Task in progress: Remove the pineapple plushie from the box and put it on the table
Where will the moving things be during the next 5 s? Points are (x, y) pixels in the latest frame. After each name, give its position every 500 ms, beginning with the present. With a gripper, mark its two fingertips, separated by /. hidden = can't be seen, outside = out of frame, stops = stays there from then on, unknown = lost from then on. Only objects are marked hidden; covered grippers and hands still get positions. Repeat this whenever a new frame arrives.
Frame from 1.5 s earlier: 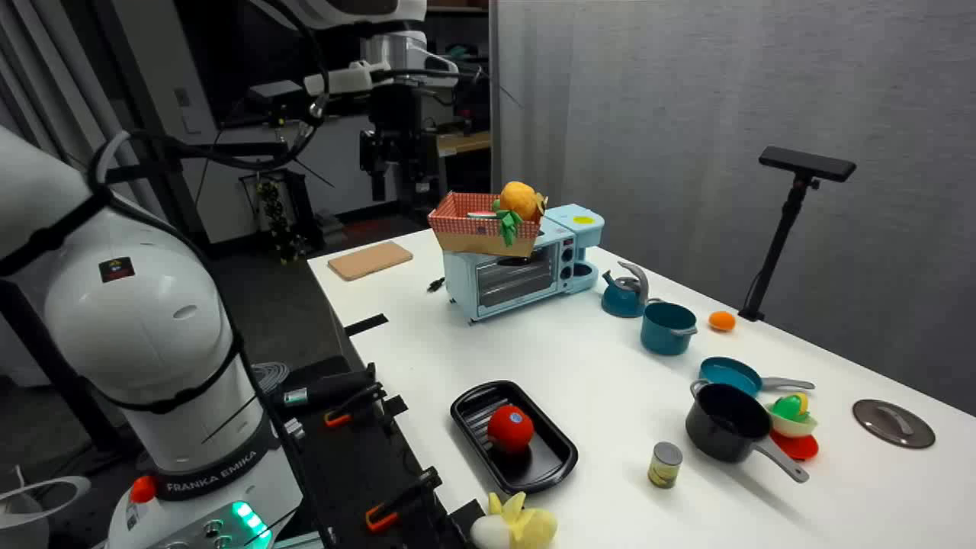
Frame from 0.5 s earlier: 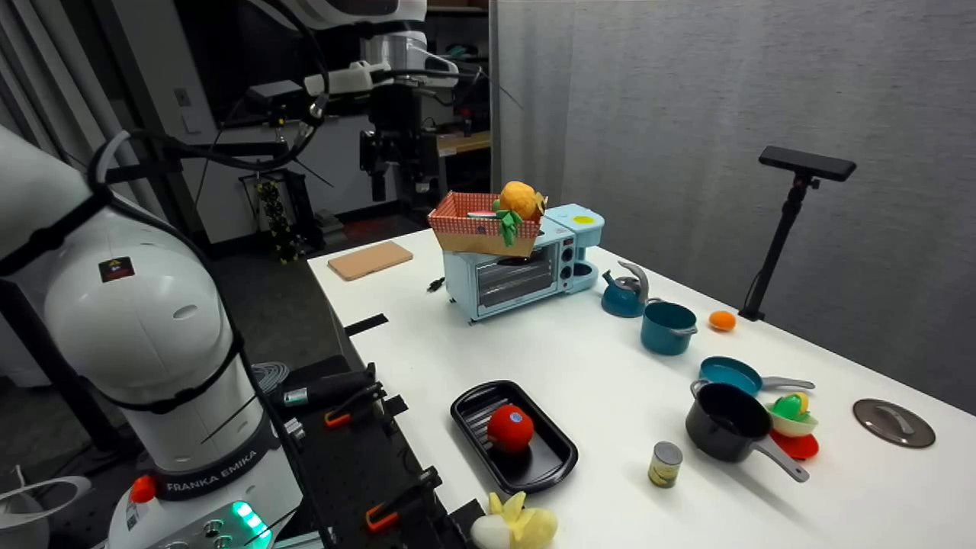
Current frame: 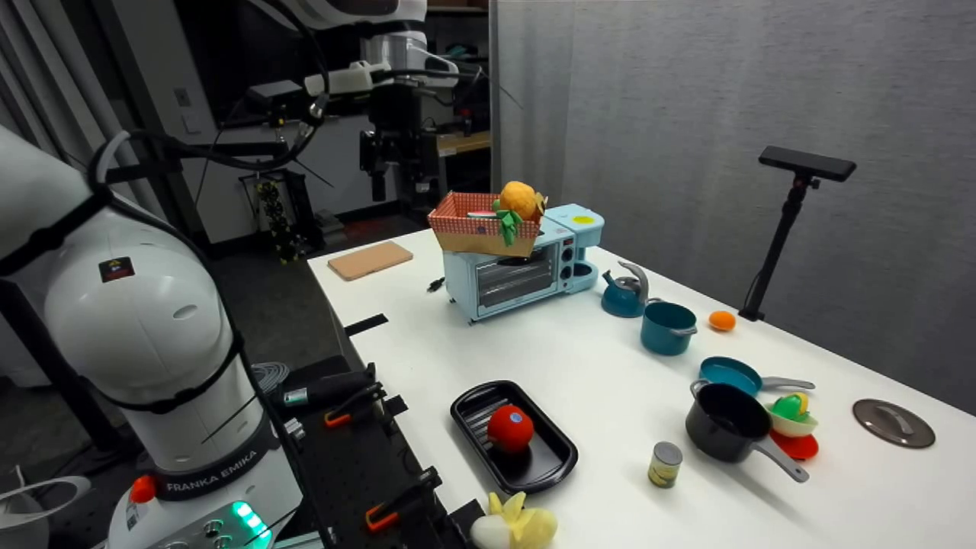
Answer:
gripper: (419, 207)/(383, 201) (419, 207)/(383, 201) (420, 208)/(384, 202) (420, 209)/(384, 203) (430, 205)/(393, 200) (443, 199)/(405, 196) (443, 199)/(405, 196) (442, 202)/(402, 199) (441, 207)/(398, 204) (442, 208)/(396, 206) (482, 198)/(434, 196)

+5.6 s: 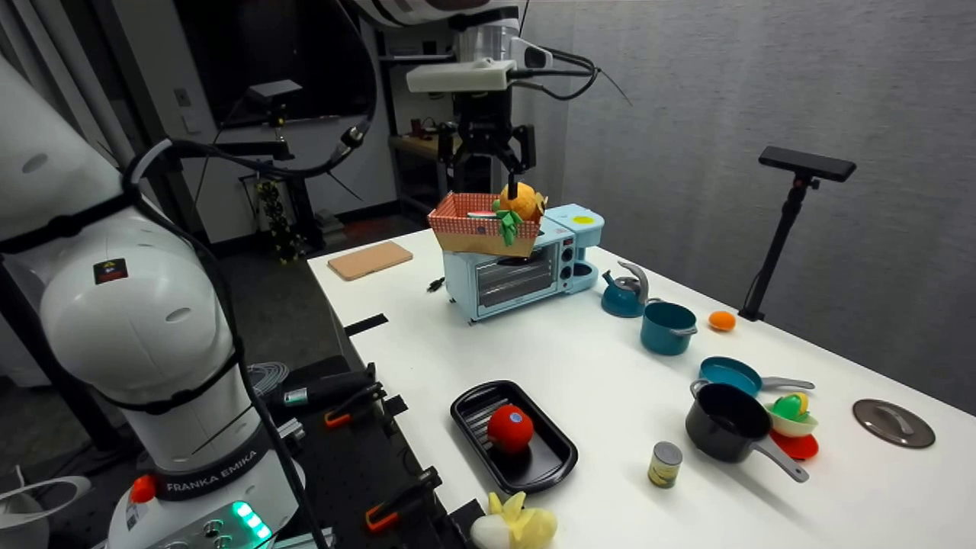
pineapple plushie: (517, 207) (517, 207) (517, 207) (517, 207) (517, 207) (517, 207) (517, 207) (520, 205) (528, 199) (541, 187) (564, 172)
gripper: (513, 198)/(463, 193) (516, 200)/(464, 198) (482, 180)/(436, 183) (491, 172)/(447, 176) (510, 168)/(467, 171) (528, 178)/(487, 179) (538, 193)/(499, 192) (543, 204)/(509, 202) (541, 198)/(527, 198) (550, 178)/(543, 178) (576, 160)/(568, 159)

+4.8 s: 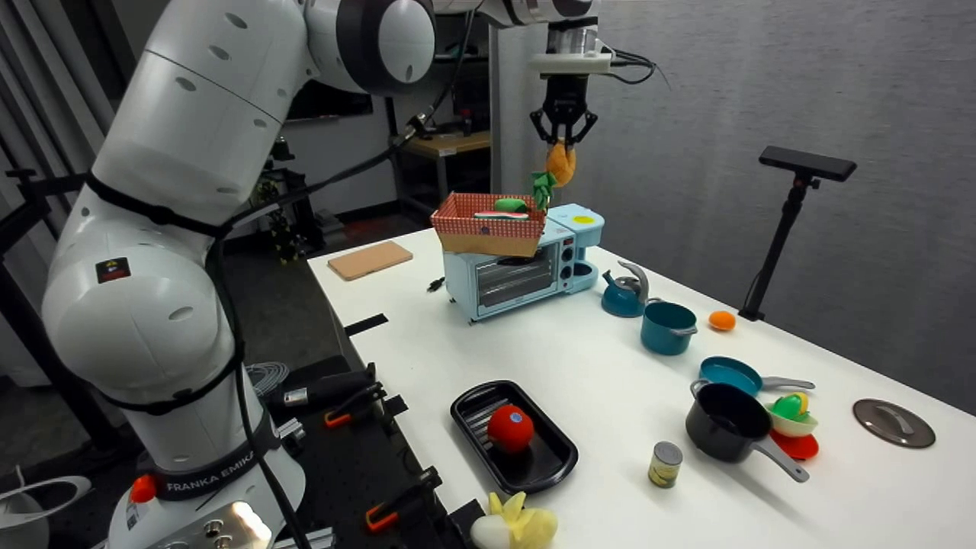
pineapple plushie: (555, 172) (578, 172) (587, 183) (596, 194) (614, 202) (629, 202) (640, 197) (646, 192) (643, 187) (640, 196) (542, 300)
gripper: (566, 164)/(558, 163) (590, 165)/(582, 164) (594, 179)/(586, 178) (604, 189)/(597, 188) (624, 195)/(616, 193) (637, 197)/(629, 196) (650, 191)/(642, 190) (655, 187)/(647, 186) (652, 183)/(642, 181) (657, 182)/(625, 173) (653, 179)/(615, 168)

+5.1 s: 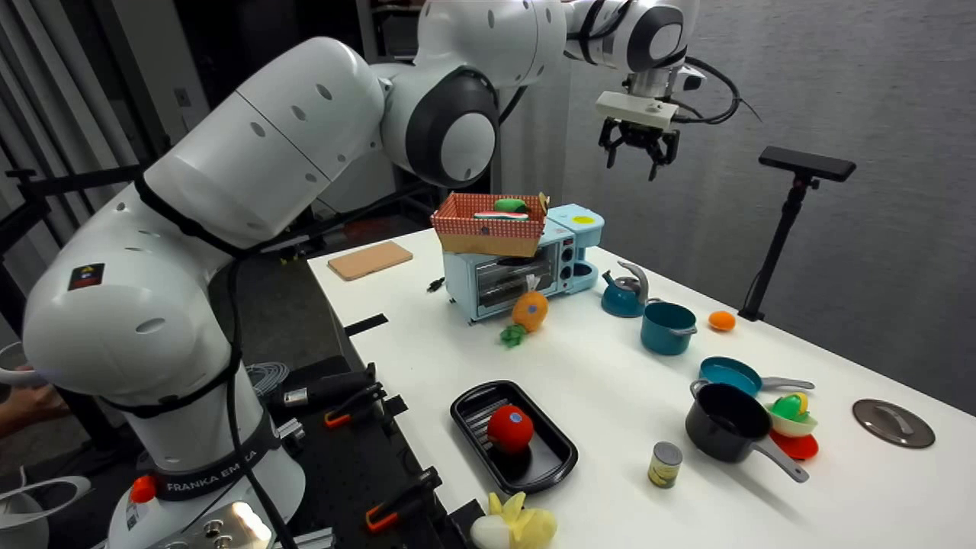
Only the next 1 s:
gripper: (652, 179)/(614, 168) (625, 168)/(589, 154) (623, 167)/(587, 153)

